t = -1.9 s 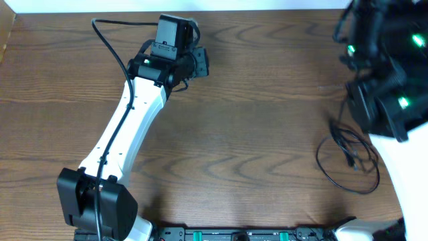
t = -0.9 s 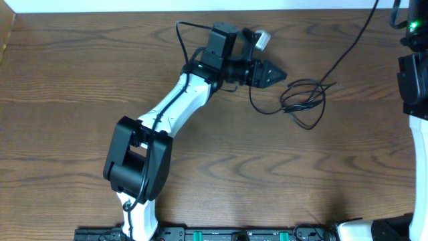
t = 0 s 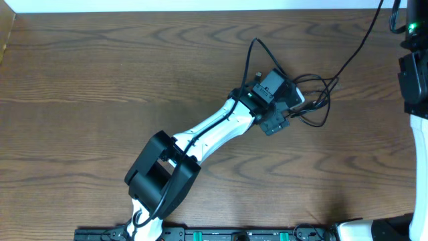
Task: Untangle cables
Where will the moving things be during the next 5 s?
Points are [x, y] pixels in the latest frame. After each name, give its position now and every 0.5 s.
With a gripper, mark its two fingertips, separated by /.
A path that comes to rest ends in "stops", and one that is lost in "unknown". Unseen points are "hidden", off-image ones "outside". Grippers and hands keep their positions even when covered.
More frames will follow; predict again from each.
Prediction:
long black cable: [320, 84] [320, 84] [320, 84] [274, 67] [228, 74] [216, 75] [218, 74] [221, 72] [221, 71] [222, 71] [225, 71]
short black cable: [312, 99] [312, 99] [312, 100] [265, 104] [217, 102] [197, 101] [178, 99] [164, 94] stops
robot's left gripper: [268, 101]/[281, 122] [278, 101]/[291, 122] [285, 122]/[286, 123] [144, 65]/[146, 66] [51, 82]/[52, 81] [8, 93]/[9, 92] [42, 80]/[43, 79] [51, 70]/[52, 69] [68, 65]/[69, 64] [76, 72]/[77, 71] [80, 76]/[81, 76]
robot's right gripper: outside outside outside outside outside outside outside outside [244, 29]/[273, 14] [223, 47]/[234, 67] [236, 47]/[240, 69]

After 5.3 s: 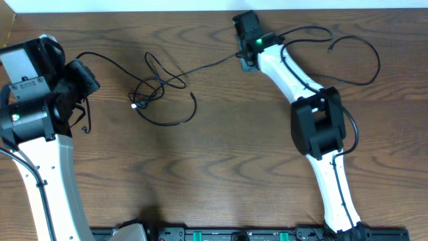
long black cable: [226, 72] [226, 70] [234, 52] [222, 69] [214, 80] [217, 91] [251, 93] [292, 92] [296, 101] [296, 107] [296, 107]
short black cable: [163, 93] [160, 94] [231, 95] [262, 88] [243, 81] [265, 123] [261, 131] [260, 131] [262, 131] stops
robot's left gripper: [81, 76]/[82, 75] [81, 76]/[82, 75] [80, 77]/[81, 76] [26, 111]/[27, 110] [15, 113]/[16, 111] outside [59, 79]/[60, 78] [161, 68]/[162, 67] [170, 70]/[200, 61] [230, 97]/[261, 97] [241, 78]/[268, 65]
robot's right gripper: [248, 40]/[251, 61] [258, 43]/[258, 43] outside outside outside outside outside outside outside outside [405, 3]/[405, 3]

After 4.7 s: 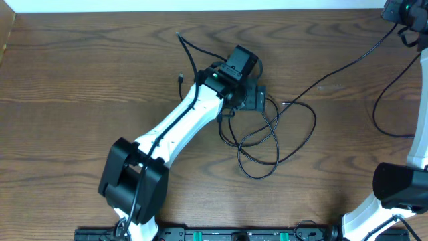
short black cable: [265, 131] [265, 131] [265, 131] [266, 130] [259, 118] [230, 95] [144, 116] [115, 103] [124, 105] [132, 109] [139, 112]
robot's left gripper: [231, 99]/[261, 99] [254, 85]/[280, 70] [263, 103]/[288, 87] [267, 113]/[290, 99] [270, 82]/[271, 82] [200, 53]/[202, 53] [93, 69]/[95, 68] [104, 53]/[105, 52] [109, 49]/[110, 49] [115, 74]/[118, 74] [101, 77]/[132, 76]
robot's right gripper: [404, 2]/[404, 2] [404, 4]/[404, 4] [404, 6]/[404, 6] [408, 7]/[408, 7] [408, 9]/[408, 9] [408, 10]/[408, 10] [407, 10]/[407, 10] [407, 11]/[407, 11] [407, 11]/[407, 11] [406, 11]/[407, 11] [397, 9]/[416, 14]

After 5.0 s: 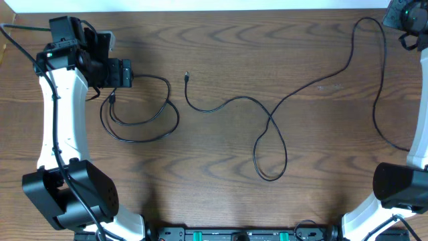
long black cable: [301, 104] [301, 104] [301, 104] [301, 105] [310, 112] [332, 126] [354, 140] [366, 144] [371, 141] [370, 144] [369, 147]
robot's right gripper: [397, 9]/[416, 14] [346, 39]/[370, 47] [311, 62]/[328, 75] [315, 82]/[326, 94] [325, 83]/[325, 83] outside outside outside [420, 82]/outside [392, 45]/[427, 64] [308, 102]/[325, 76]

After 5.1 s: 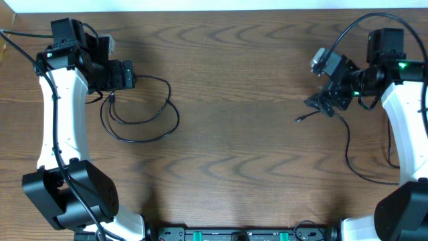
long black cable: [369, 147] [369, 147] [369, 145] [366, 142] [361, 142] [384, 119] stops
robot's right gripper: [306, 103]/[324, 75] [315, 118]/[333, 92] [326, 132]/[348, 118] [332, 126]/[341, 121] [325, 123]/[325, 123] [379, 50]/[379, 50] outside [355, 83]/[383, 70] [325, 97]/[346, 93] [339, 114]/[367, 122] [348, 112]/[369, 119]

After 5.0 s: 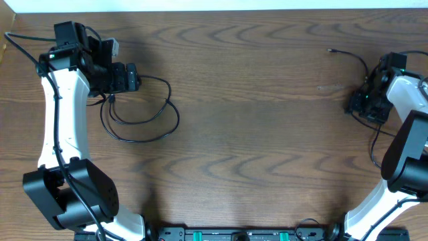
long black cable: [387, 118] [388, 120] [388, 111] [386, 84] [383, 98] stops
short black cable: [139, 112] [139, 112] [139, 112] [139, 112] [139, 112] [139, 112] [139, 112] [139, 112] [139, 112] [155, 110] [201, 92]
robot's left gripper: [110, 86]/[139, 82] [110, 87]/[139, 82] [110, 88]/[139, 83] [112, 91]/[141, 86] [112, 90]/[140, 85] [111, 87]/[140, 82] [81, 90]/[111, 76] [58, 101]/[91, 83] [60, 105]/[93, 87] stops
robot's right gripper: [348, 112]/[369, 119] [357, 116]/[357, 116] [387, 80]/[387, 80] outside outside [348, 9]/[391, 4] [210, 66]/[238, 52] [161, 116]/[183, 97] [167, 121]/[182, 108] [211, 98]/[211, 98] outside

